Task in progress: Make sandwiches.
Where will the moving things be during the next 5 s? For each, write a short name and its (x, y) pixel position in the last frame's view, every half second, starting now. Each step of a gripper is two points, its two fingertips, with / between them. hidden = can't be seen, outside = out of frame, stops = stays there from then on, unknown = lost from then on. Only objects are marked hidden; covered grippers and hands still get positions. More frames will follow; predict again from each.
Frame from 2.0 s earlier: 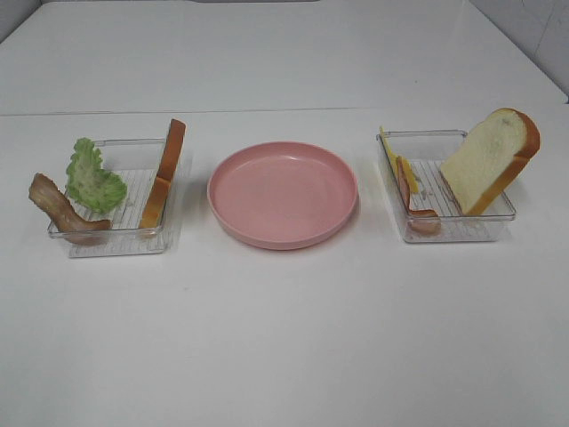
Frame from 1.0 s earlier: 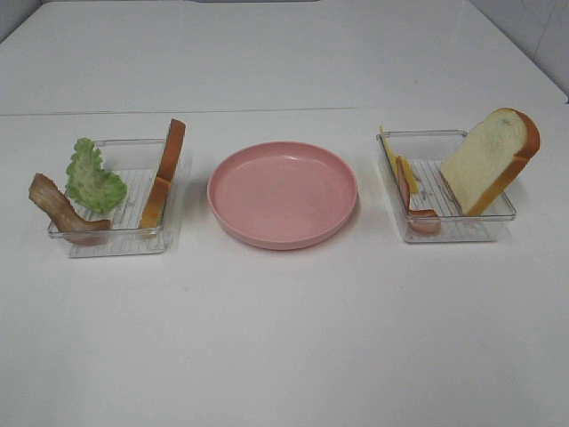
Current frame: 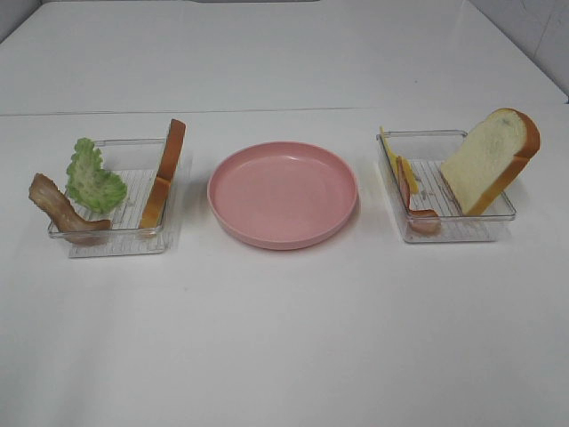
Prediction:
white bread slice: (164, 175) (164, 175) (164, 175) (164, 175) (164, 175) (164, 175) (160, 177) (156, 171) (168, 142) (221, 101) (274, 112)
left gripper: outside outside (48, 31)/(130, 28) (132, 74)/(212, 86) (159, 105)/(233, 122) (155, 126)/(221, 142) (155, 145)/(201, 156) (164, 139)/(184, 148) (168, 106)/(189, 114) (209, 67)/(229, 66) (252, 82)/(272, 76)

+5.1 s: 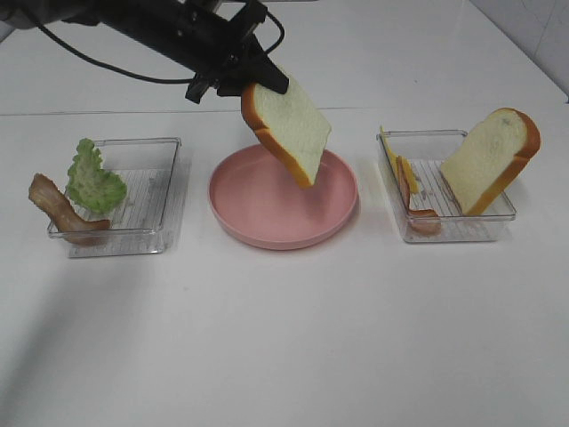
white bread slice: (287, 127) (298, 169) (299, 175) (287, 169) (281, 183) (276, 197) stops
left gripper: (264, 98)/(284, 93) (276, 139)/(296, 133) (281, 144)/(312, 131) (265, 139)/(317, 125) (242, 150)/(299, 155) (205, 134)/(264, 142) (117, 113)/(178, 117) (29, 91)/(91, 92) (16, 121)/(74, 121) (42, 155)/(102, 155) (55, 165)/(103, 165)

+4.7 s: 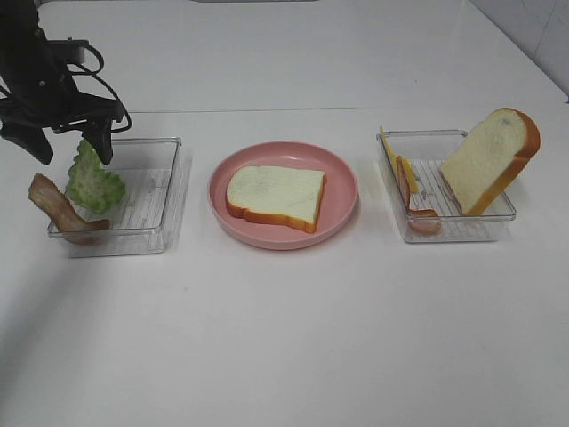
green lettuce leaf: (93, 180) (93, 181) (88, 165) (81, 149) (179, 58) (261, 80) (321, 141) (313, 155) (310, 162) (291, 177) (280, 186)
left gripper: (47, 164)/(107, 164) (60, 166)/(101, 166) (66, 151)/(90, 151) (72, 135)/(79, 135) (163, 37)/(170, 36) (248, 63)/(255, 60) (314, 130)/(321, 126) (307, 142)/(313, 139) (299, 150)/(305, 146) (278, 162)/(285, 158) (250, 156)/(281, 153)

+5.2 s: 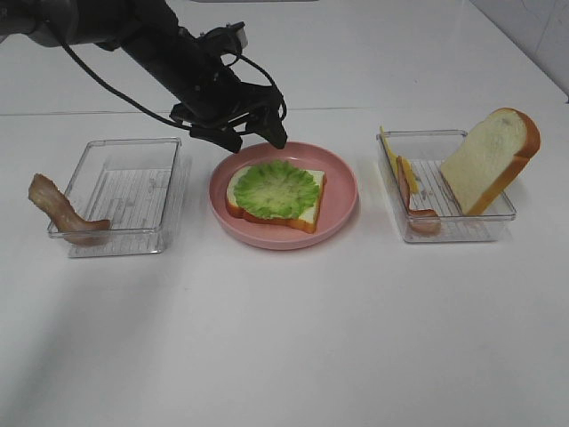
brown bacon strip: (65, 213) (65, 213) (65, 213) (65, 213) (65, 212) (66, 212) (77, 203) (119, 128) (218, 76) (302, 139) (306, 163)
left gripper: (236, 152)/(282, 149) (139, 131)/(197, 141) (69, 134)/(135, 144) (10, 147)/(81, 151) (5, 190)/(73, 190) (39, 188)/(83, 193) (66, 181)/(74, 182) (114, 103)/(121, 101) (211, 51)/(218, 45) (291, 116)/(298, 111) (284, 142)/(294, 136)

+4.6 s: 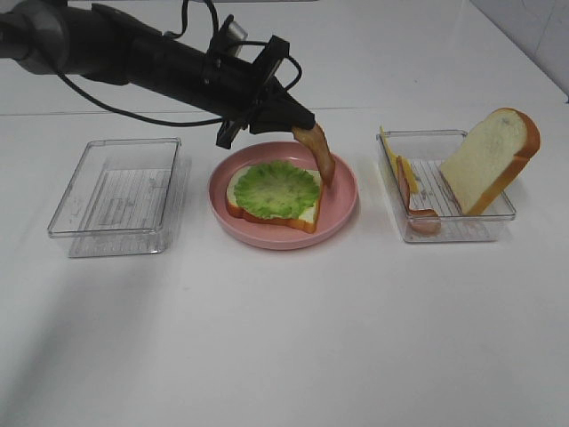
brown bacon strip: (318, 152) (302, 166) (286, 180) (279, 187) stops
left gripper: (308, 129)/(314, 125) (278, 146)/(289, 139) (248, 162)/(265, 153) (216, 150)/(257, 134) (147, 91)/(201, 86) (48, 45)/(118, 45) outside outside outside outside outside

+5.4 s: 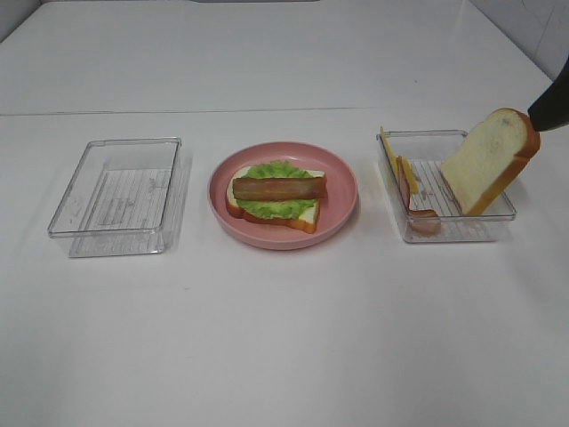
pinkish bacon strip: (413, 201) (413, 201) (413, 201) (413, 201) (412, 201) (410, 164) (381, 102) (300, 87) (263, 110) (252, 122) (254, 145)
right gripper: (533, 125)/(567, 116) (462, 115)/(522, 103) (379, 140)/(434, 139) (374, 183)/(419, 182) (390, 184)/(397, 184) (406, 143)/(412, 145) (382, 73)/(388, 78) (306, 54)/(311, 62) (265, 77)/(269, 86) (253, 89)/(258, 98) (269, 120)/(274, 129)

